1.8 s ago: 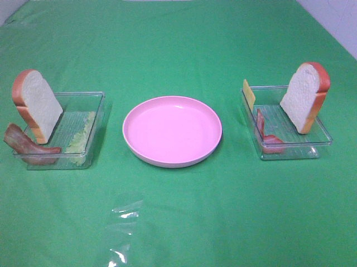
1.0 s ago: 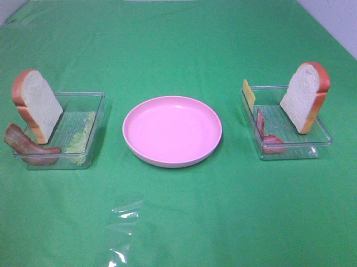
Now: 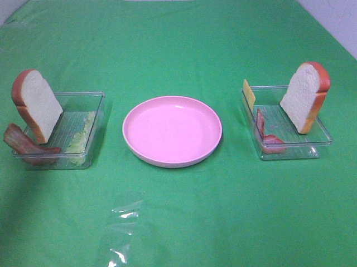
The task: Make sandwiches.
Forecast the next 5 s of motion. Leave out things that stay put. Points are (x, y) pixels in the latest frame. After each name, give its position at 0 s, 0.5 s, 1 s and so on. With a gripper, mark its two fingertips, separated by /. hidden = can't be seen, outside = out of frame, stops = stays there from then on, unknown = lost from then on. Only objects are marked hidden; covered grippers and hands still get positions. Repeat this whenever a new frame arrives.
white bread slice: (37, 106) (37, 106) (37, 106) (37, 106) (37, 106) (37, 106) (38, 105) (37, 101) (35, 96) (41, 85) (61, 61)
left gripper: outside (0, 66)/(27, 69) (5, 88)/(52, 93) (12, 100)/(57, 105) (16, 100)/(54, 104) (20, 97)/(50, 100) (30, 96)/(45, 97) (27, 90)/(43, 92) (25, 85)/(40, 87) (30, 74)/(45, 75) (50, 51)/(63, 48)

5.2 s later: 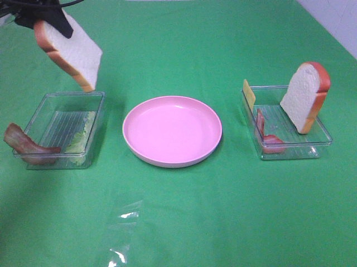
white bread slice: (69, 51) (136, 72) (170, 108) (179, 109) (180, 109) (178, 118) (180, 121) (173, 127) (171, 133) stops
left gripper: (58, 42)/(70, 38) (126, 63)/(137, 58) (160, 101)/(170, 95) (169, 104)/(179, 97) (170, 104)/(181, 97) (168, 111)/(178, 105) (168, 116)/(182, 109) (143, 125)/(182, 112) (94, 98)/(137, 96) (65, 98)/(112, 101) (62, 114)/(109, 119)

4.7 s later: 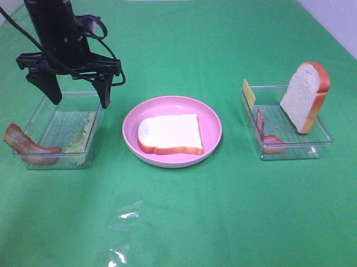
pale green lettuce leaf: (81, 139) (81, 139) (81, 139) (81, 139) (81, 139) (81, 137) (83, 119) (116, 92) (180, 82) (200, 94) (196, 115)
left gripper: (57, 104)/(105, 108) (66, 122)/(113, 129) (74, 129)/(106, 134) (80, 133)/(97, 136) (83, 132)/(91, 134) (81, 129)/(88, 131) (79, 111)/(85, 113) (109, 87)/(115, 87) (172, 79)/(178, 77) (191, 91)/(197, 88) (187, 111)/(193, 108)

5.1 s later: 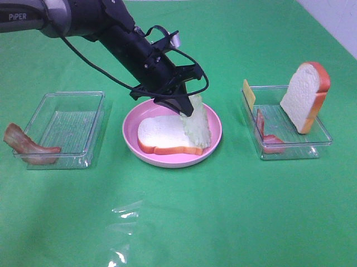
pale green lettuce leaf: (195, 121) (181, 126) (169, 127) stops
left gripper: (186, 116)/(191, 113) (162, 121)/(169, 120) (143, 122)/(165, 123) (119, 84)/(159, 89) (74, 62)/(128, 71) (0, 104)/(30, 111) (0, 110)/(22, 116) (0, 131)/(37, 137) (0, 143)/(43, 149) (2, 142)/(38, 147) (12, 142)/(29, 145)

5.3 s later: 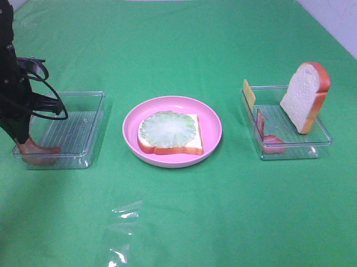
bacon strip: (33, 147) (43, 126) (64, 95) (121, 64) (181, 87) (193, 112) (177, 123) (168, 126) (166, 128) stops
left gripper: (18, 142)/(23, 144) (31, 120)/(37, 120) (55, 89)/(61, 88) (113, 59)/(119, 55) (176, 83)/(181, 79) (184, 108)/(189, 105) (160, 118)/(166, 115) (141, 115)/(158, 116) (125, 107)/(167, 113) (103, 73)/(148, 87) (23, 68)/(73, 76)

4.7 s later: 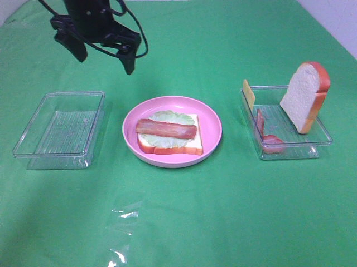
left gripper: (81, 62)/(129, 75) (0, 72)/(49, 77) (0, 84)/(28, 89) outside outside outside outside outside outside outside outside
right gripper: outside outside outside outside outside outside outside outside outside (337, 126)/(356, 122) (290, 121)/(326, 117)

